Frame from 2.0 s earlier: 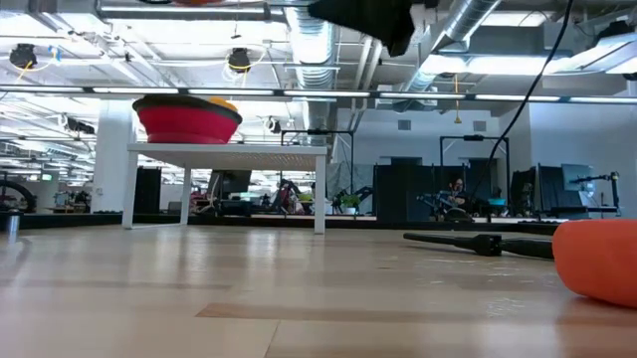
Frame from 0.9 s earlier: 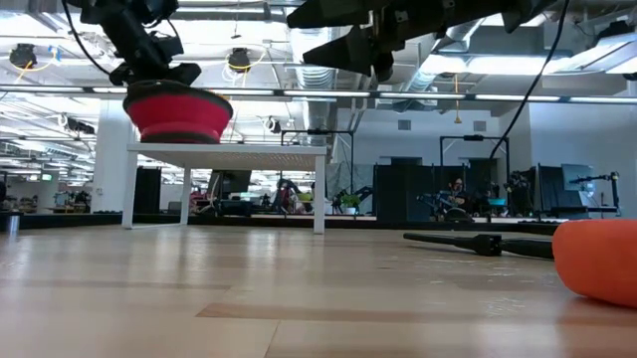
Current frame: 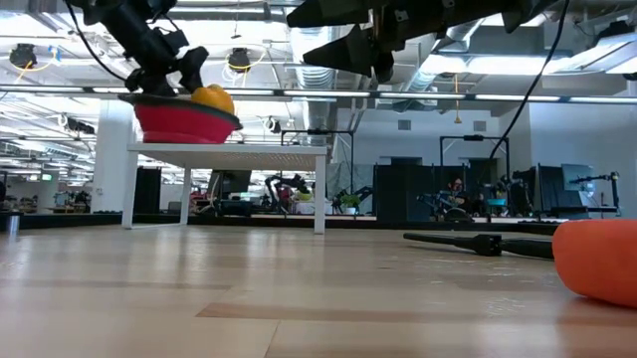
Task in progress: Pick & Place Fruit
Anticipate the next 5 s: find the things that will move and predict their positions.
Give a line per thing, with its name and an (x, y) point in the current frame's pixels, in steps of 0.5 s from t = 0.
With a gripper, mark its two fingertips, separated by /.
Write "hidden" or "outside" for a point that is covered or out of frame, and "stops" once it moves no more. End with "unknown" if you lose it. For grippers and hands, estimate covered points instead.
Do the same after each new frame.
robot's left gripper: (186, 106)/(207, 101) (194, 97)/(213, 90) (192, 63)/(208, 52) (232, 3)/outside outside outside outside outside outside outside outside
robot's right gripper: (288, 22)/(302, 59) (288, 22)/(302, 59) (288, 24)/(303, 59) (332, 16)/(345, 45) outside/(601, 149) outside outside (607, 264)/(605, 258) (442, 125)/(459, 142) outside outside

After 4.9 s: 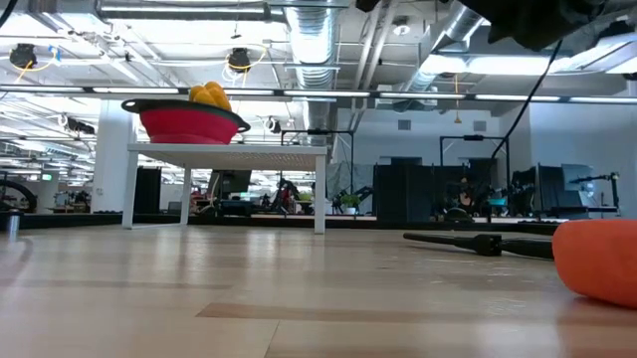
dark avocado: hidden hidden hidden hidden hidden hidden (240, 38) (149, 57) (147, 55) (154, 73) (160, 84)
robot's left gripper: outside outside outside outside outside outside/(358, 12) (278, 19)/outside (158, 73)/(155, 52) (162, 63)/(167, 61) (157, 79)/(171, 78) (165, 82)/(180, 77)
robot's right gripper: outside outside outside outside outside (397, 63)/(361, 136) (383, 63)/(358, 120) (348, 73)/(337, 120) (350, 73)/(337, 118) (348, 65)/(334, 111) (345, 57)/(331, 105)

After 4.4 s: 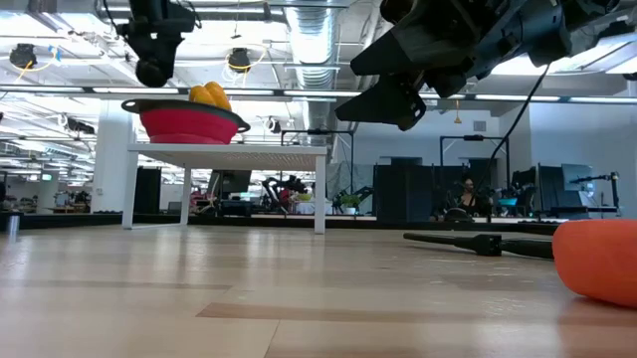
dark avocado: (152, 71) (159, 82) (165, 93) (170, 101) stops
bright orange oblong fruit: (611, 262) (611, 262) (611, 262) (611, 262) (611, 262) (598, 260) (478, 144) (320, 192) (262, 221) (256, 224) (256, 224)
robot's left gripper: (155, 76)/(168, 78) (163, 82)/(178, 77) (174, 85)/(189, 79) (172, 76)/(186, 70) outside outside outside outside (296, 6)/(278, 3) (254, 130)/(261, 124) (254, 190)/(267, 181)
robot's right gripper: (350, 69)/(336, 115) (345, 57)/(331, 105) (345, 57)/(331, 105) (344, 54)/(330, 98) outside/(396, 61) outside/(520, 280) (511, 207)/(475, 213) outside/(297, 6) (309, 5)/(301, 28) (284, 47)/(280, 62) (270, 24)/(267, 41)

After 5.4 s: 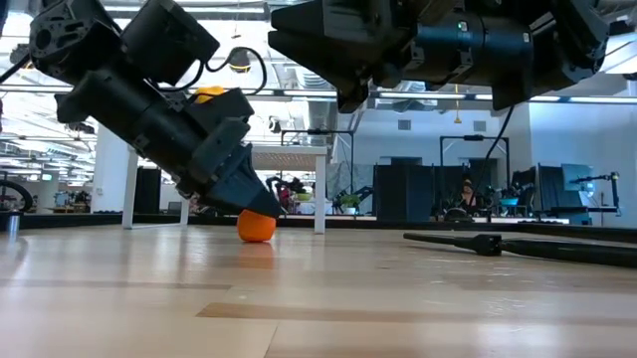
bright orange oblong fruit: (256, 224) (257, 213) (231, 84) (186, 5) (140, 14) hidden hidden hidden hidden hidden hidden
robot's left gripper: (265, 216)/(280, 214) (268, 216)/(275, 215) (267, 47)/(266, 34) outside (142, 6)/(154, 7) (206, 2)/outside (175, 56)/(183, 55) (171, 98)/(180, 100) (165, 93)/(180, 95) (182, 54)/(192, 41) outside
robot's right gripper: (270, 23)/(267, 40) (270, 24)/(267, 40) (270, 24)/(267, 41) (270, 24)/(267, 41) (269, 24)/(266, 41) (263, 17)/(261, 34) (263, 19)/(261, 36) (264, 20)/(261, 38) (264, 20)/(261, 38) (332, 60)/(329, 73) outside

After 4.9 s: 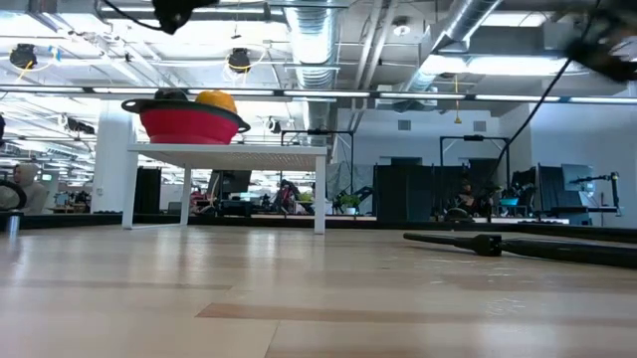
dark purple round fruit: hidden hidden hidden hidden hidden (324, 123) (225, 183) (226, 201) (230, 216) (247, 216) (264, 216)
robot's left gripper: (218, 1)/outside (241, 10)/outside (260, 56)/(249, 30) (261, 55)/(250, 30) (267, 57)/(259, 34) outside (166, 4)/outside (151, 89)/(133, 78) (150, 104)/(120, 90) (185, 104)/(157, 90) (250, 98)/(212, 79)
robot's right gripper: outside outside outside outside outside (296, 116)/(294, 135) (194, 175)/(201, 194) (195, 194)/(201, 215) (194, 190)/(202, 216) (240, 73)/(249, 102) (383, 42)/(376, 66)

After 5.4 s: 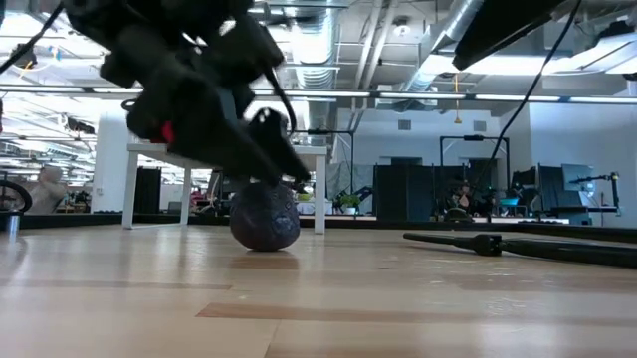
dark purple round fruit: (265, 216) (268, 215) (274, 115) hidden (143, 28) (162, 66) (159, 98) (158, 100) stops
robot's left gripper: (309, 176)/(278, 178) (293, 211)/(264, 230) (292, 125)/(279, 129) outside (137, 26)/(163, 28) (156, 68)/(179, 68) (158, 95)/(180, 96) (157, 96)/(184, 97) (164, 84)/(188, 83) (190, 76)/(205, 68) (215, 29)/(209, 7)
robot's right gripper: (455, 62)/(454, 72) (445, 71)/(448, 79) (425, 78)/(434, 83) (367, 65)/(382, 72) (362, 63)/(378, 71) (353, 64)/(371, 73) (349, 59)/(369, 71) (348, 58)/(368, 70) (347, 60)/(367, 71) (341, 69)/(362, 77) (354, 137)/(369, 143)

